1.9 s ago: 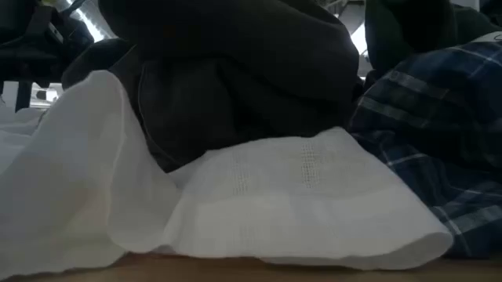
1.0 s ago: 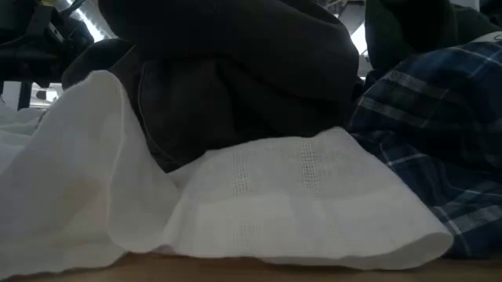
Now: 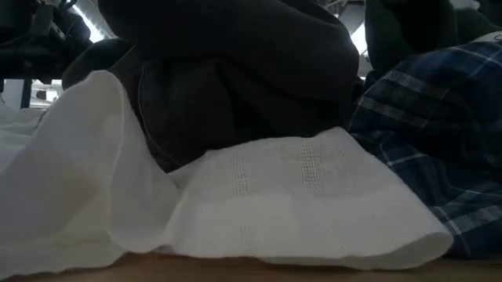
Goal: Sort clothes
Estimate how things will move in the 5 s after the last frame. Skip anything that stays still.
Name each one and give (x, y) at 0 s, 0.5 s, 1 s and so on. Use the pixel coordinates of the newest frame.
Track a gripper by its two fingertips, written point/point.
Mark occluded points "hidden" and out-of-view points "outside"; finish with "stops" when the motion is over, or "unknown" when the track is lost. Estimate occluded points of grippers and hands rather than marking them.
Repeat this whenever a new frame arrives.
dark green garment: (424, 43) (424, 43) (424, 43) (424, 43) (424, 43) (422, 43) (415, 44) (408, 46) (402, 46) (401, 43) (396, 31)
robot's right gripper: (391, 55)/(391, 56) outside outside (370, 17)/(361, 43) (381, 57)/(371, 84) (390, 49)/(376, 87) (394, 111)/(383, 131) (394, 130)/(386, 139) (381, 114)/(380, 115) (357, 50)/(356, 51) outside

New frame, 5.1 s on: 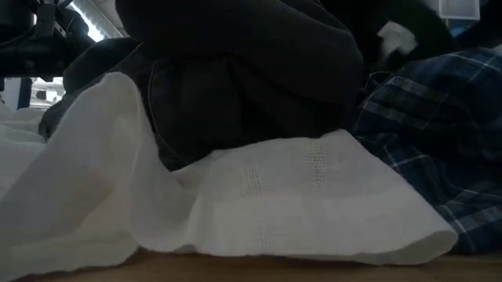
dark green garment: (392, 27) (349, 20) (353, 31) (358, 37) (368, 55) (375, 82) hidden hidden hidden hidden hidden
robot's right gripper: outside outside outside outside (357, 27)/(357, 26) (354, 67)/(355, 66) (359, 105)/(359, 105) (357, 113)/(362, 111) (370, 120)/(375, 120) (378, 119)/(383, 120) (376, 119)/(379, 118)

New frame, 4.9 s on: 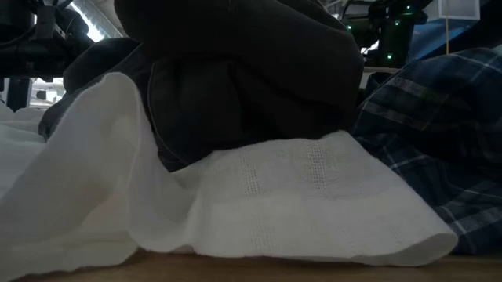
dark gray garment: (224, 81) (224, 81) (224, 81) (224, 81) (224, 81) (224, 89) (227, 94) (226, 99) (221, 106) (216, 101) (224, 78)
blue plaid shirt: (438, 152) (438, 152) (438, 152) (438, 152) (438, 152) (440, 156) (440, 157) (431, 157) (416, 158) (408, 158) (408, 155)
white woven cloth: (222, 193) (222, 193) (222, 193) (222, 193) (222, 193) (223, 199) (223, 198) (209, 195) (187, 193) (176, 192) (183, 191)
soft white garment: (25, 150) (25, 150) (25, 150) (25, 150) (25, 150) (25, 150) (27, 151) (33, 154) (41, 157) (45, 158) (48, 158)
robot's right gripper: (376, 119)/(380, 118) (370, 90)/(375, 89) (340, 53)/(345, 60) outside/(298, 5) (254, 5)/(255, 29) (271, 10)/(261, 50) (267, 50)/(260, 74) (254, 146)/(257, 136) (249, 154)/(250, 150) (247, 100)/(248, 100) (255, 8)/(256, 8)

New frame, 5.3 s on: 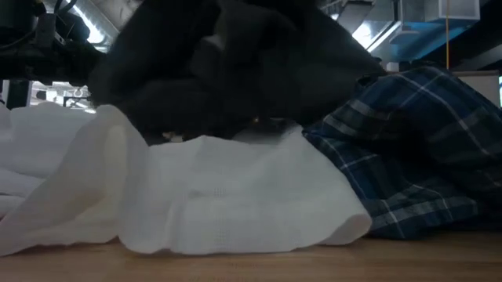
dark gray garment: (239, 64) (321, 33) (361, 18) (402, 33) (390, 59) (378, 85) (369, 106) hidden hidden hidden hidden
robot's right gripper: outside outside outside outside outside (370, 46)/(370, 46) (397, 108)/(398, 108) (404, 120)/(409, 118) (371, 66)/(380, 67) (337, 98)/(345, 98) (355, 139)/(364, 138)

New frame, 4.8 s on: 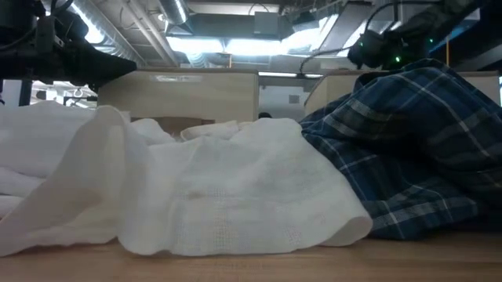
blue plaid shirt: (408, 151) (408, 151) (408, 151) (408, 151) (408, 151) (408, 151) (408, 151) (408, 154) (409, 155) (414, 160) (411, 158)
robot's right gripper: (353, 131)/(361, 130) (354, 139)/(362, 137) (331, 65)/(339, 67) (313, 10)/(317, 19) outside outside/(295, 7) (379, 32)/(369, 62) (411, 93)/(397, 111) (372, 131)/(361, 132) (360, 184)/(349, 176) (359, 217)/(352, 201)

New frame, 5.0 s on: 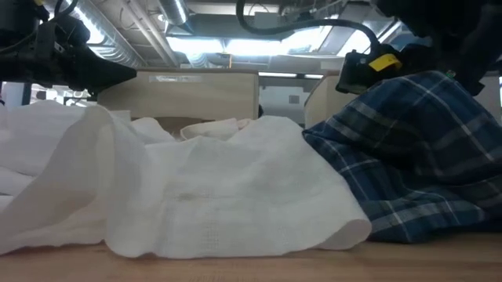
blue plaid shirt: (411, 158) (409, 159) (395, 153) (345, 118) (347, 88) (343, 62) (355, 54) (366, 45) (371, 55) (363, 72) (351, 82)
white woven cloth: (189, 187) (196, 187) (167, 188) (129, 141) (183, 140) (215, 185) (236, 192) (258, 198) (263, 200) stops
soft white garment: (52, 157) (52, 157) (52, 157) (53, 157) (57, 157) (59, 156) (62, 154) (66, 152) stops
robot's right gripper: (359, 217)/(352, 201) (354, 208)/(353, 205) (338, 189)/(337, 188) (301, 64)/(301, 65) outside outside outside outside outside (349, 1)/(350, 1) (356, 49)/(357, 49)

